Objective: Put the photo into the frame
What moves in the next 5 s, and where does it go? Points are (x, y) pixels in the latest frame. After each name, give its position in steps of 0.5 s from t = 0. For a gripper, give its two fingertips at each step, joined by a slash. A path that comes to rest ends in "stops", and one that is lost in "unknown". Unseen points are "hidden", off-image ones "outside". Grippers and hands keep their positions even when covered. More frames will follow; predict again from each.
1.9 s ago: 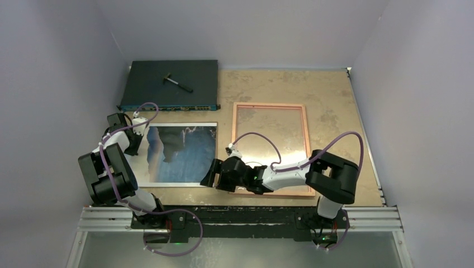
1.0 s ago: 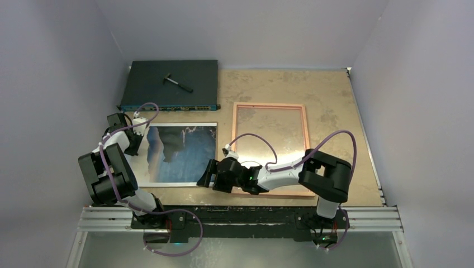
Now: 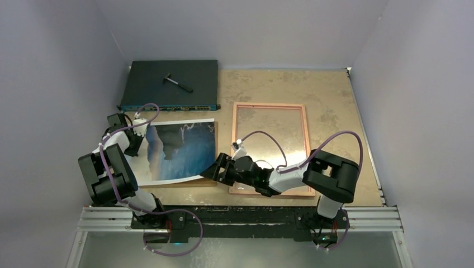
coastal photo with white back: (170, 152) (170, 151) (169, 149) (169, 149) (172, 148) (239, 71) (251, 105) (219, 128) (219, 153) (233, 153) (234, 150)
robot's left gripper: (134, 154)/(134, 154) (134, 155)/(134, 155) (134, 156)/(134, 156) (136, 156)/(136, 156) (138, 136)/(139, 136) (136, 130)/(136, 130) (137, 130)/(138, 130) (137, 130)/(138, 130) (140, 133)/(140, 133) (147, 138)/(148, 139) (148, 141)/(150, 141)
robot's right gripper: (201, 173)/(212, 177) (200, 169)/(209, 172) (194, 158)/(202, 159) (200, 158)/(202, 158) (205, 152)/(205, 152) (231, 88)/(231, 88) (225, 126)/(225, 126) (215, 161)/(215, 161) (221, 177)/(221, 177) (236, 185)/(240, 173) (233, 188)/(248, 170)

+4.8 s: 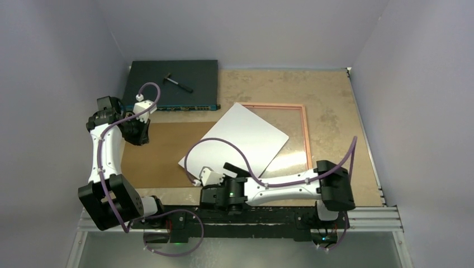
coastal photo with white back: (234, 151) (235, 148) (236, 147) (236, 147) (236, 147) (236, 147) (236, 147) (235, 146) (234, 144) (234, 142) (235, 138)
robot's left gripper: (148, 140)/(149, 141) (149, 141)/(150, 142) (159, 145)/(160, 145) (183, 148)/(183, 149) stops
robot's right gripper: (235, 191)/(245, 171) (239, 180)/(260, 170) (236, 181)/(258, 178) (247, 179)/(260, 185) (240, 179)/(251, 185) (241, 178)/(252, 185) (241, 178)/(251, 185) (241, 176)/(249, 182) (243, 170)/(249, 176) (245, 169)/(251, 175) (245, 163)/(249, 167)

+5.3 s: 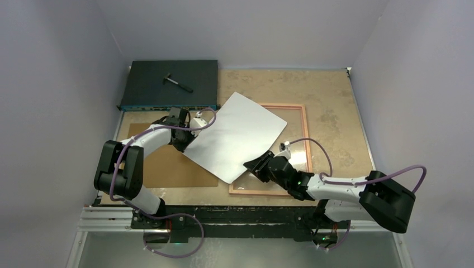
coastal photo with white back: (235, 138) (235, 140) (236, 139) (237, 138) (239, 137) (246, 142) (253, 152) (259, 158) (263, 161) (267, 160) (269, 159)
robot's left gripper: (185, 148)/(186, 149) (185, 148)/(186, 149) (185, 148)/(186, 149) (186, 149)/(186, 149) (187, 151)/(188, 151) (193, 149)/(194, 150) (211, 152)/(211, 153) (220, 143)/(221, 144) (227, 135)/(228, 136) (230, 129)/(230, 130) (230, 132)/(230, 132)
robot's right gripper: (245, 164)/(249, 168) (246, 168)/(248, 171) (247, 170)/(249, 173) (247, 168)/(247, 168) (257, 162)/(257, 162) (272, 157)/(272, 157) (288, 159)/(288, 159) (294, 168)/(294, 168) (299, 167)/(299, 167) (306, 162)/(306, 162) (309, 158)/(309, 158)

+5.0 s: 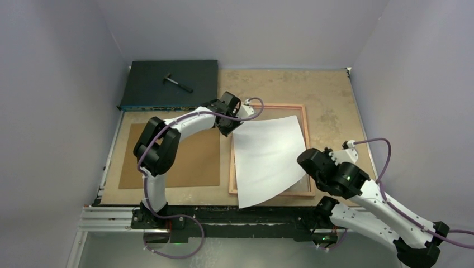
coastal photo with white back: (270, 158) (271, 158) (272, 157) (271, 156) (271, 154) (271, 151) (271, 149) stops
robot's left gripper: (230, 132)/(230, 133) (234, 129)/(235, 129) (237, 128)/(238, 128) (236, 127)/(236, 128) (231, 128)/(232, 128) (228, 129)/(229, 130) (228, 130)/(228, 131) (227, 130)/(228, 131) (226, 131)/(226, 131) (224, 132)/(224, 132) (214, 126)/(215, 127)
robot's right gripper: (309, 158)/(309, 158) (310, 159)/(310, 159) (308, 163)/(308, 163) (301, 162)/(301, 162) (299, 158)/(299, 158) (300, 153)/(300, 153) (301, 153)/(301, 153) (300, 151)/(301, 152) (291, 145)/(307, 160) (295, 139)/(311, 156) (275, 138)/(294, 148)

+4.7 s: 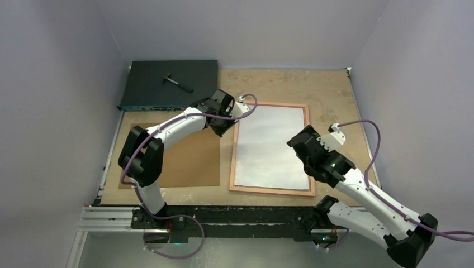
robot's left gripper: (224, 132)/(224, 132) (192, 113)/(193, 113) (116, 131)/(122, 133) (114, 150)/(117, 150) (119, 150)/(121, 151) (123, 148)/(124, 148) (132, 143)/(132, 143) (136, 141)/(136, 141) (133, 145)/(134, 145) stops
robot's right gripper: (294, 138)/(310, 153) (253, 138)/(273, 142) (206, 142)/(225, 141) (205, 146)/(224, 146) (204, 144)/(223, 145) (198, 142)/(215, 145) (200, 135)/(215, 141) (200, 130)/(217, 135) (212, 144)/(231, 148) (211, 143)/(230, 147) (208, 141)/(226, 147)

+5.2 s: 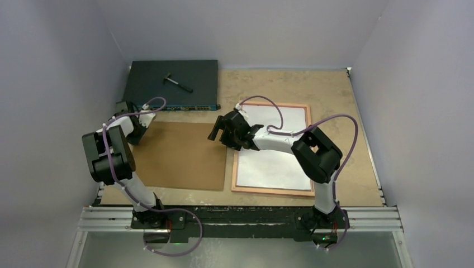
brown backing board: (180, 155) (187, 150) (207, 153) (218, 161) (218, 161) (218, 161) (218, 161) (219, 160) (220, 159) stops
robot's left gripper: (137, 146)/(137, 147) (144, 144)/(144, 144) (164, 142)/(164, 142) (178, 142)/(178, 142) (178, 143)/(179, 145) (192, 161)/(192, 167) (215, 180)/(210, 192) (217, 180)/(207, 197) (218, 175)/(209, 190) (214, 177)/(206, 190) (206, 175)/(199, 186)
robot's right gripper: (209, 138)/(226, 145) (215, 126)/(231, 135) (239, 131)/(254, 142) (251, 134)/(270, 142) (226, 111)/(245, 105) (213, 127)/(227, 118) (212, 129)/(224, 120) (216, 135)/(226, 126) (215, 135)/(224, 127) (227, 133)/(232, 129) (235, 134)/(239, 130)

